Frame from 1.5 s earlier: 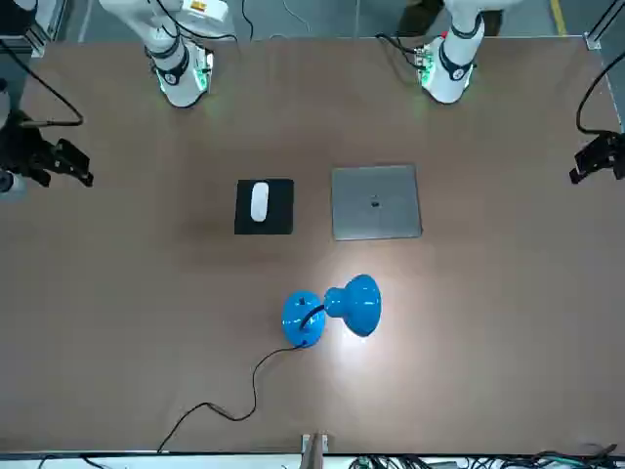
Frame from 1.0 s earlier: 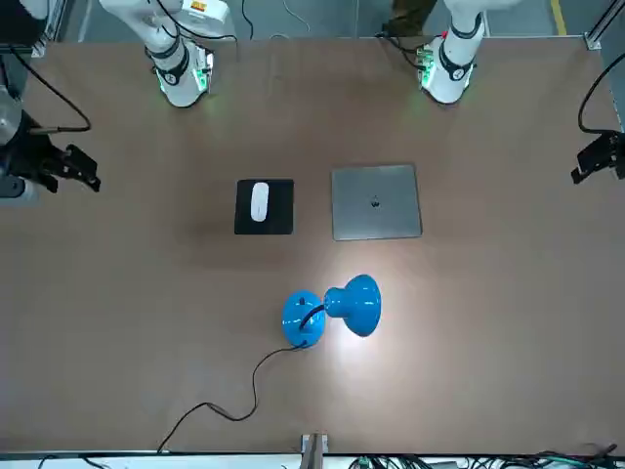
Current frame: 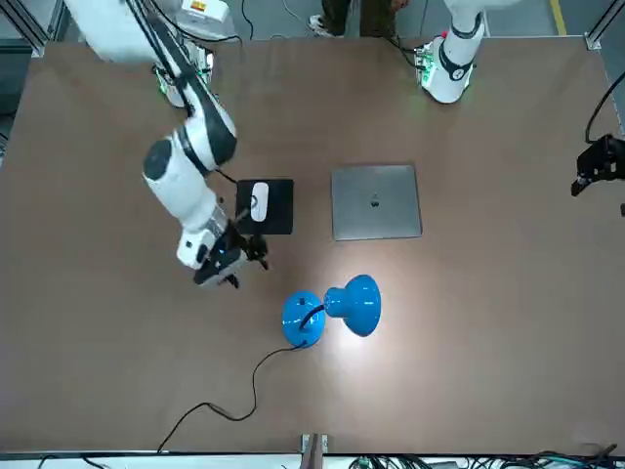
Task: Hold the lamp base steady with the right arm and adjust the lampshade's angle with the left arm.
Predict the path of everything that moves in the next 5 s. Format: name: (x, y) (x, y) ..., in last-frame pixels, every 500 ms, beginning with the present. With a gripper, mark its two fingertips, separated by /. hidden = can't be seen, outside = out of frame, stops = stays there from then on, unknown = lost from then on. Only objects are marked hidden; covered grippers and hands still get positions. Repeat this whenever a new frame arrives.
left gripper: (267, 269)/(237, 287) (284, 284)/(258, 305) (301, 300)/(278, 324) (316, 313)/(295, 338) (317, 318)/(299, 339) stops
right gripper: (573, 194)/(623, 215) (524, 206)/(568, 236) (475, 217)/(512, 256) (427, 231)/(459, 277) (386, 255)/(416, 301) (365, 253)/(392, 299) (355, 261)/(372, 310) (346, 266)/(353, 315) (344, 268)/(349, 319) (344, 277)/(350, 328) (338, 284)/(340, 337)

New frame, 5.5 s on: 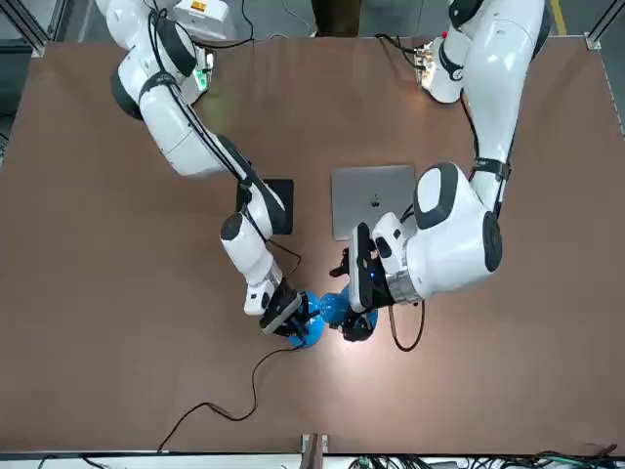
right gripper: (330, 274)/(330, 326) (340, 274)/(340, 326) (339, 275)/(338, 326) (338, 285)/(339, 339) (333, 286)/(333, 336) (328, 286)/(328, 332) (330, 288)/(329, 330) (331, 290)/(330, 327) stops

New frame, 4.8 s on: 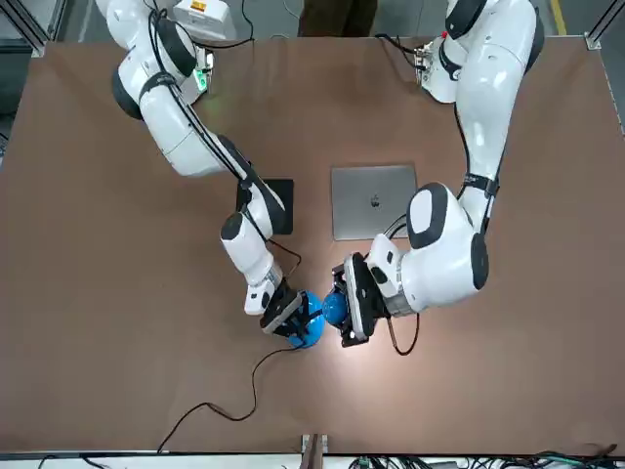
blue lampshade: (351, 304) (350, 300) (350, 296) (349, 294) (348, 292) (348, 290) (344, 293) (341, 294) (339, 294) (340, 291) (342, 289)
right gripper: (330, 292)/(333, 325) (327, 293)/(333, 324) (326, 295)/(335, 325) (325, 296)/(337, 325) (324, 297)/(339, 325) (323, 298)/(341, 325) (319, 301)/(338, 328) (316, 302)/(335, 329) (315, 302)/(334, 329) (333, 276)/(355, 311) (351, 250)/(376, 293)

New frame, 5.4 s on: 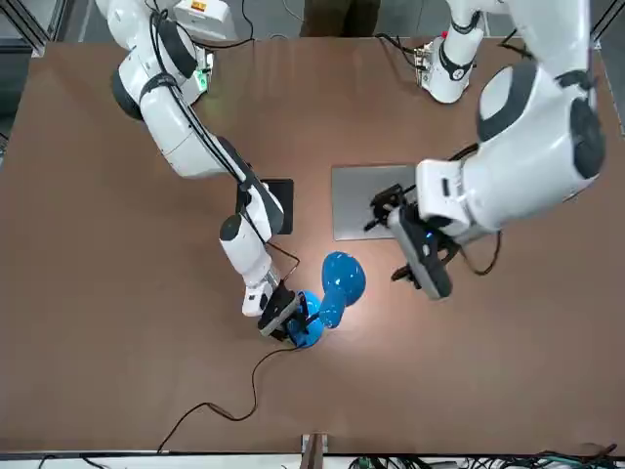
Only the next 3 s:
left gripper: (310, 327)/(295, 345) (310, 327)/(293, 346) (312, 326)/(291, 347) (316, 321)/(290, 347) (302, 316)/(276, 342) (226, 272)/(194, 287) (151, 228)/(111, 232)
right gripper: (365, 230)/(393, 278) (442, 199)/(479, 225) (506, 192)/(550, 202) (552, 221)/(599, 224) (572, 231)/(619, 227) (562, 220)/(607, 216) (551, 209)/(595, 205)

